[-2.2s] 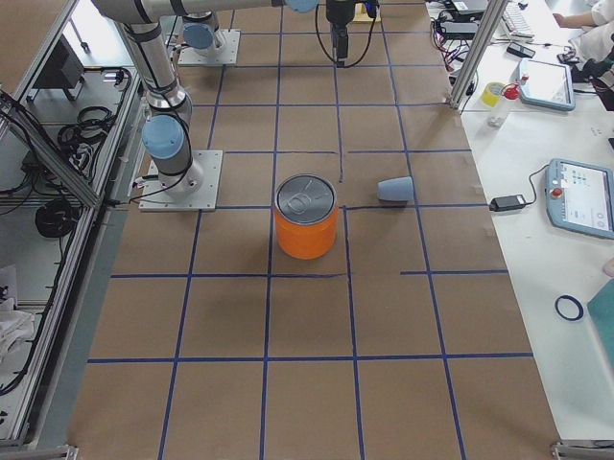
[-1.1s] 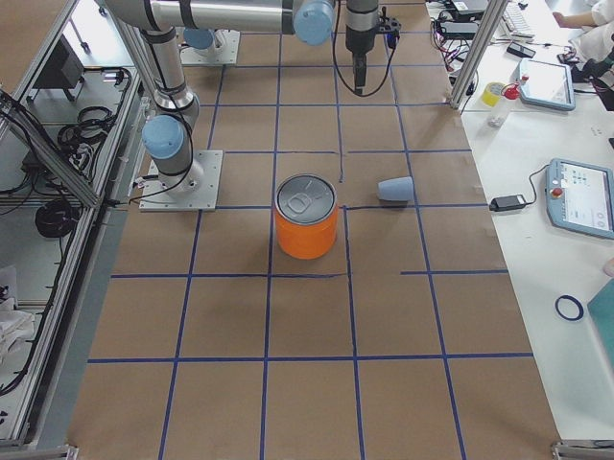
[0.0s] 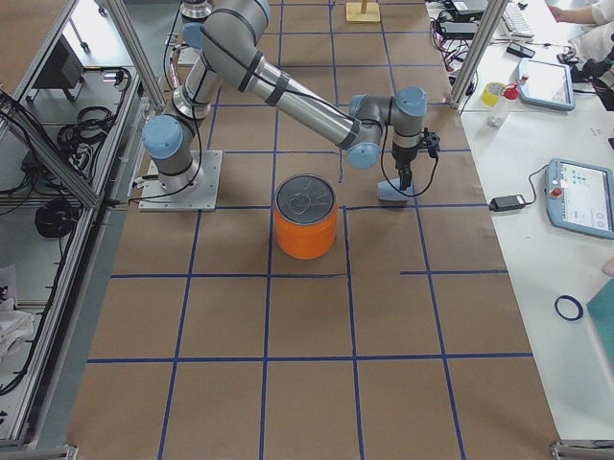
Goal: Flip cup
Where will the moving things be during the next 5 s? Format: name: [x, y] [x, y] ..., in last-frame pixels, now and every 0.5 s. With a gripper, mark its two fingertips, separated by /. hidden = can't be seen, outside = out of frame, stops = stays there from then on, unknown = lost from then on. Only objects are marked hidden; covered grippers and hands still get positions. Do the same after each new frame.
light blue cup: [395, 190] [395, 190] [394, 189] [395, 183] [395, 177] [386, 153] [371, 117] [355, 81] [348, 82] [341, 86] [341, 87]
robot's right gripper: [399, 172]/[403, 192] [398, 179]/[403, 199] [396, 181]/[403, 201] [390, 182]/[402, 200] [391, 179]/[403, 194] [389, 142]/[404, 154] [371, 97]/[387, 103] [347, 80]/[365, 81] [334, 85]/[352, 84] [330, 91]/[347, 89] [330, 92]/[348, 91]

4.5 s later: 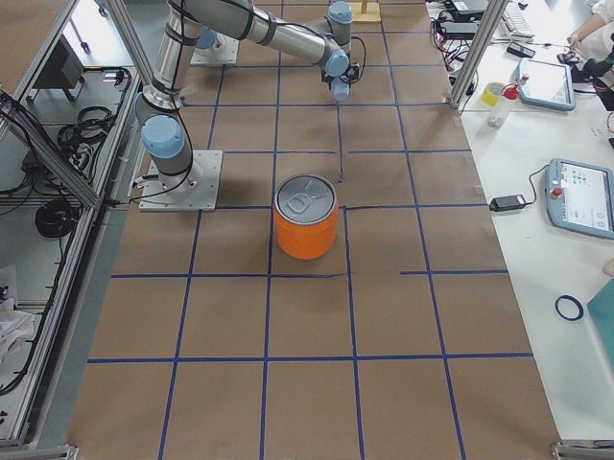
light blue cup: [341, 86] [341, 87] [342, 88] [342, 88] [342, 88] [342, 88] [342, 88] [342, 88] [343, 88] [344, 88] [350, 77]
robot's left gripper: outside outside outside outside outside outside/[343, 4] [350, 33]/[355, 37] [351, 59]/[356, 59] [348, 74]/[355, 73] [346, 81]/[353, 80] [350, 83]/[351, 82]
robot's right gripper: [330, 91]/[347, 89] [330, 92]/[348, 91] [331, 92]/[348, 91] [331, 90]/[352, 88] [338, 81]/[360, 79] [344, 71]/[368, 75] [344, 67]/[368, 76] [337, 52]/[354, 67] [341, 51]/[346, 69] stops

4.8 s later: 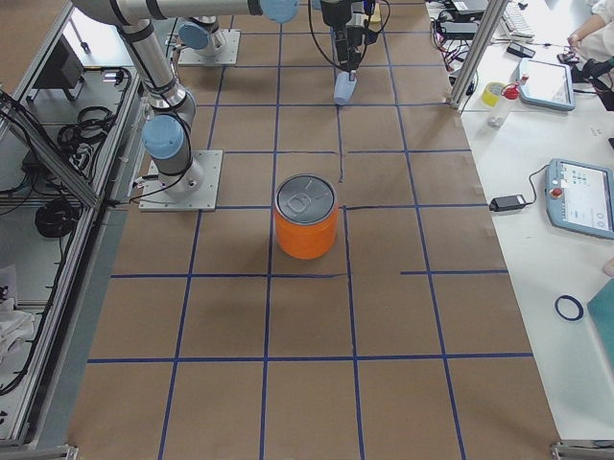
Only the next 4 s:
light blue cup: [344, 88] [356, 64] [368, 40] [376, 24] [372, 30] [367, 35] stops
robot's left gripper: [348, 83]/[352, 83] [357, 75]/[358, 75] [372, 47]/[373, 47] [378, 26]/[378, 27] [375, 35]/[375, 36] [372, 40]/[372, 40] [368, 29]/[369, 37] outside/[353, 4] outside

